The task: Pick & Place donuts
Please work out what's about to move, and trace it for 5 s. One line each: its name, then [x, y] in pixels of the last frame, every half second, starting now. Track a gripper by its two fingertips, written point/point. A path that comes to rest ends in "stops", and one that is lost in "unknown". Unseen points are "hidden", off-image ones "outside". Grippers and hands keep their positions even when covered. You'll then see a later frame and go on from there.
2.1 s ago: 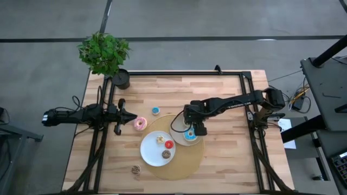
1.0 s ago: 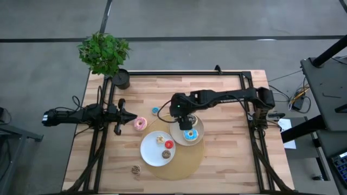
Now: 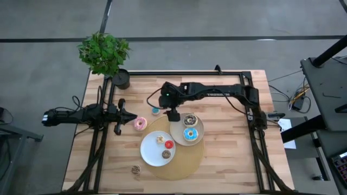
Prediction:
robot's right gripper: [164, 113]/[163, 104] [160, 112]/[159, 103] [163, 110]/[163, 101] [173, 111]/[172, 106] [185, 115]/[185, 114] [192, 118]/[192, 118] [201, 112]/[201, 112] [212, 113]/[212, 113] [215, 115]/[215, 115] [220, 113]/[220, 113] [221, 113]/[221, 113]

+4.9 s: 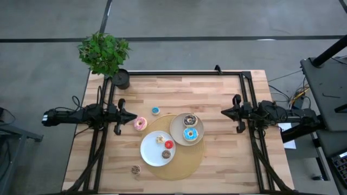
robot's left gripper: [137, 117]/[137, 117] [137, 117]/[137, 117] [137, 117]/[137, 117] [137, 117]/[137, 117] [137, 117]/[137, 117] [137, 117]/[137, 117] [137, 117]/[137, 117] [137, 117]/[137, 117] [137, 117]/[137, 117] [131, 110]/[131, 110] [117, 103]/[117, 103]

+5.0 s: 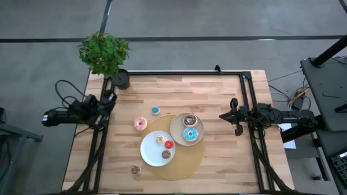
robot's left gripper: [117, 103]/[117, 103] [90, 88]/[90, 88] [62, 75]/[62, 75] [63, 63]/[63, 63] [86, 59]/[86, 59] [108, 64]/[108, 64] [118, 72]/[118, 72] [124, 80]/[124, 80] [131, 88]/[131, 88] [135, 94]/[135, 94] [137, 94]/[137, 94]

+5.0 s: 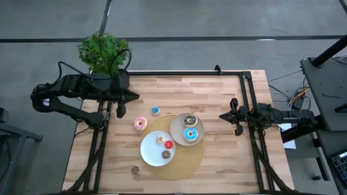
robot's left gripper: [137, 94]/[137, 94] [137, 94]/[137, 94] [137, 90]/[137, 90] [141, 95]/[141, 95] [147, 95]/[147, 95] [148, 91]/[148, 91] [151, 97]/[151, 97] [151, 103]/[151, 103] [154, 107]/[154, 107] [153, 106]/[153, 112] [149, 110]/[148, 118]

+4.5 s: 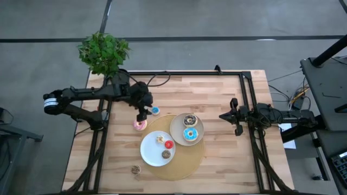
robot's left gripper: [153, 106]/[153, 112] [149, 110]/[148, 118] [142, 115]/[140, 123] [138, 124]/[135, 131] [140, 124]/[136, 132] [141, 124]/[137, 132] stops

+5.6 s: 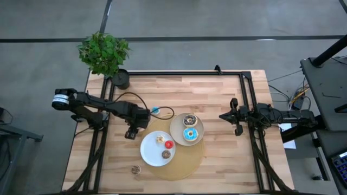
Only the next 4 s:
robot's left gripper: [142, 126]/[140, 131] [141, 126]/[139, 131] [141, 126]/[139, 130] [140, 126]/[139, 130] [141, 125]/[140, 129] [148, 122]/[147, 126] [151, 121]/[149, 126] [147, 123]/[146, 127] [145, 118]/[145, 123]

